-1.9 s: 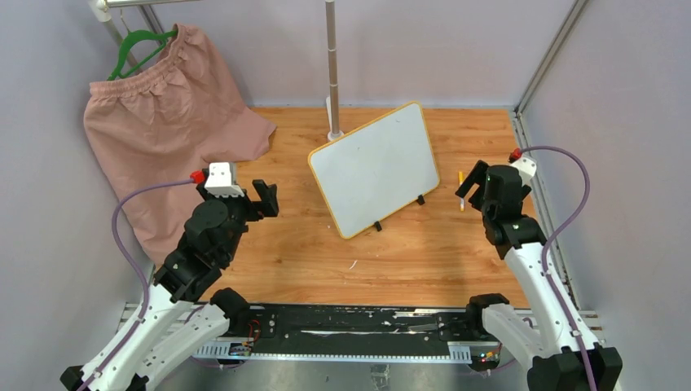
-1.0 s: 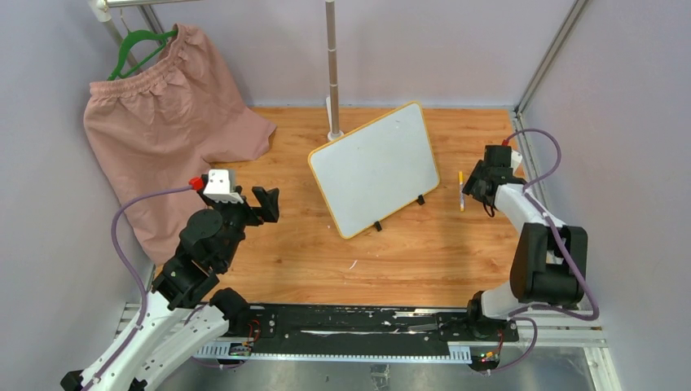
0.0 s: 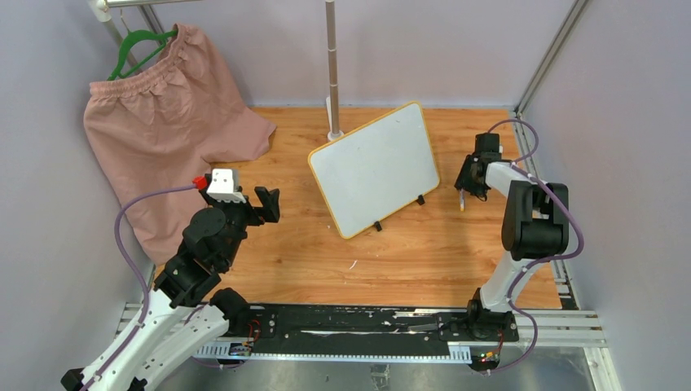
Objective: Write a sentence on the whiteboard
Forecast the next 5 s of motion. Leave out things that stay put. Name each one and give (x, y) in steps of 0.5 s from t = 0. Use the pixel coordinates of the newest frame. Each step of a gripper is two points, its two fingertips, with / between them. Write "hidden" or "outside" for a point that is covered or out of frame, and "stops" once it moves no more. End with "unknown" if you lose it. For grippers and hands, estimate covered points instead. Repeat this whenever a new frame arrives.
white marker pen: (462, 194) (464, 194) (437, 207) (410, 220) (365, 231) (345, 231) (342, 232) (340, 233) (338, 234) (340, 237) (354, 243)
yellow marker cap: hidden hidden hidden (398, 195) (355, 205) (336, 204) (331, 205) (329, 205) (327, 205) (326, 208) (324, 199)
robot's left gripper: (242, 187)/(277, 187) (242, 187)/(277, 187) (240, 187)/(276, 188) (264, 185)/(296, 194) (323, 197)/(338, 209) (332, 201)/(339, 211) (336, 204)/(340, 209) stops
robot's right gripper: (459, 188)/(471, 193) (466, 192)/(466, 192) (467, 189)/(467, 189) (412, 209)/(412, 209) (362, 225)/(362, 225) (342, 224)/(342, 224) (339, 225)/(339, 225) (336, 230)/(341, 223) (330, 230)/(338, 218) (330, 227)/(330, 227) (345, 234)/(345, 234)

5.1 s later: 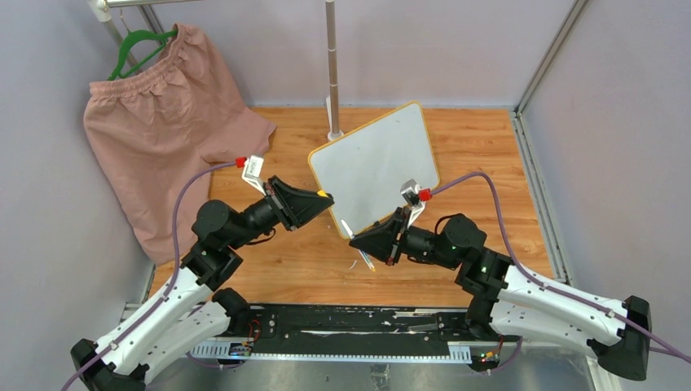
white marker pen: (358, 245) (390, 235) (422, 235) (423, 236) (422, 236) (409, 239) (386, 243) (369, 246) (357, 248) (347, 247) (344, 231)
yellow marker cap: (324, 197) (301, 193) hidden hidden (293, 241) (293, 241) (293, 241) hidden hidden hidden hidden
robot's left gripper: (332, 198)/(333, 199) (303, 196)/(305, 196) (290, 239)/(293, 238) (294, 237)/(297, 237) (289, 240)/(296, 239) (282, 237)/(300, 234) (295, 196)/(312, 203) (326, 208)/(328, 228) (332, 222)/(331, 237) (334, 229)/(334, 237) (334, 234)/(334, 234)
robot's right gripper: (351, 240)/(351, 240) (389, 224)/(390, 224) (418, 227)/(418, 227) (420, 228)/(420, 228) (418, 228)/(418, 228) (417, 229)/(417, 229) (388, 231)/(388, 231) (350, 247)/(350, 247) (338, 244)/(338, 244) stops

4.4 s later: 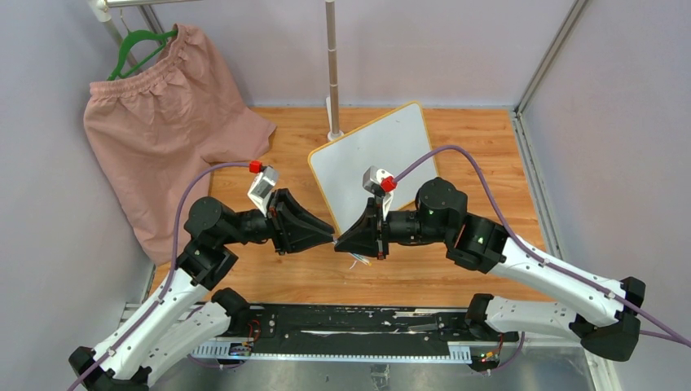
white marker pen: (348, 249) (344, 233) (341, 217) (332, 203) (322, 196) (320, 192) (320, 191) (321, 190) (322, 190) (361, 190) (434, 212)
robot's left gripper: (334, 229)/(334, 235) (334, 234)/(334, 235) (326, 215)/(326, 216) (307, 190)/(307, 191) (296, 188)/(295, 188) (294, 184)/(294, 185) (294, 184)/(294, 184) (297, 184)/(297, 184) (299, 183)/(298, 184) (302, 179)/(302, 199) (320, 208)/(338, 216)
robot's right gripper: (335, 245)/(335, 245) (335, 245)/(335, 245) (338, 251)/(342, 223) (336, 221)/(343, 196) (316, 203)/(321, 184) (311, 192)/(314, 180) (310, 187)/(311, 182) (308, 188)/(309, 184) (309, 188)/(310, 186) (349, 187)/(350, 184) (426, 209)/(428, 208)

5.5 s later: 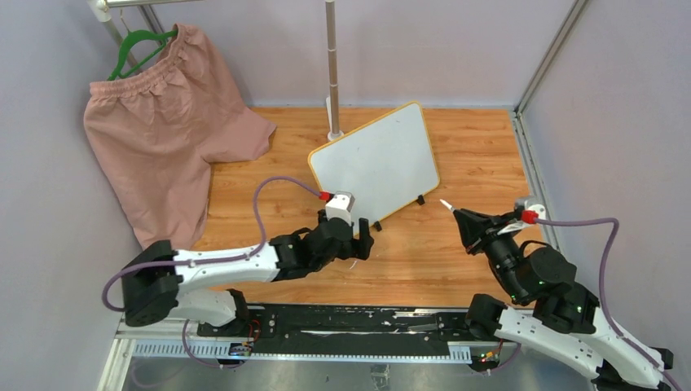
white marker pen: (461, 218) (486, 214) (491, 214) (486, 215) (483, 215) stops
robot's left gripper: (346, 232)/(373, 238) (393, 232)/(414, 237) (394, 238)/(408, 243) (382, 231)/(396, 235) (369, 228)/(384, 231) (358, 227)/(380, 229) (364, 230)/(385, 230) (373, 224)/(391, 220) (368, 225)/(382, 221) (369, 222)/(380, 219) (370, 222)/(377, 220)
robot's right gripper: (457, 209)/(460, 208) (482, 204)/(485, 204) (487, 204)/(489, 204) (481, 206)/(484, 205) (478, 206)/(481, 206) stops

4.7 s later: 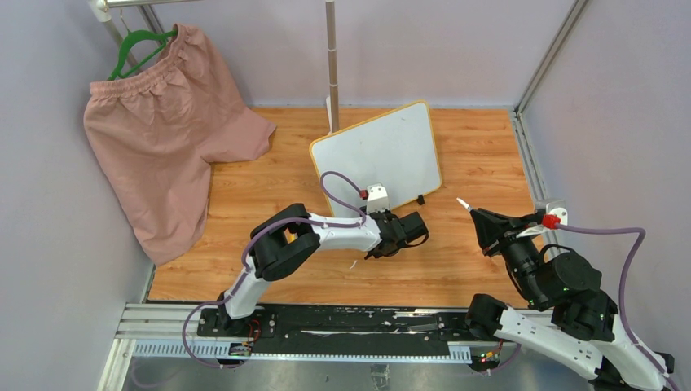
white marker pen: (478, 217) (478, 217) (475, 217) (471, 217) (468, 216) (465, 215) (443, 200) (414, 179) (392, 171) (374, 169) (361, 166)
robot's left gripper: (369, 221)/(379, 219) (369, 223)/(374, 221) (361, 226)/(365, 225) (359, 228)/(364, 227) (356, 230)/(362, 229) (333, 242)/(355, 243) (288, 196)/(318, 197) (294, 174)/(313, 170) (286, 153)/(305, 148) (302, 170)/(315, 165) (310, 176)/(317, 171)
robot's right gripper: (473, 208)/(476, 208) (472, 208)/(475, 208) (469, 209)/(472, 208) (466, 210)/(469, 209) (461, 210)/(464, 209) (459, 209)/(462, 208) (443, 210)/(446, 209) (402, 186)/(404, 185) (375, 165)/(377, 164) (364, 164)/(366, 163) (349, 164)/(351, 162)

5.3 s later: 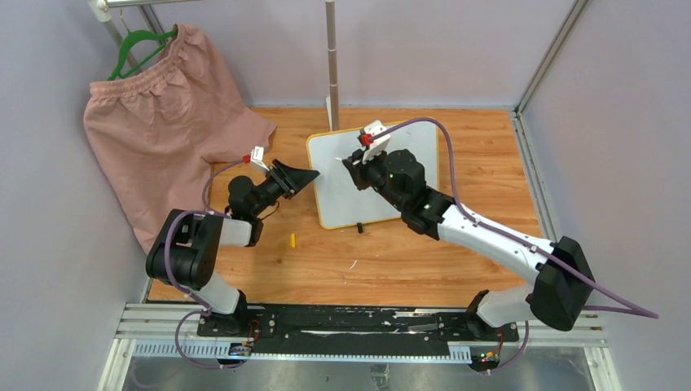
robot's left gripper: (314, 175)/(318, 171) (315, 175)/(317, 172) (316, 177)/(319, 174) (312, 179)/(318, 177) (290, 169)/(310, 171) (297, 172)/(313, 174) (309, 171)/(316, 174) (312, 174)/(316, 176) stops

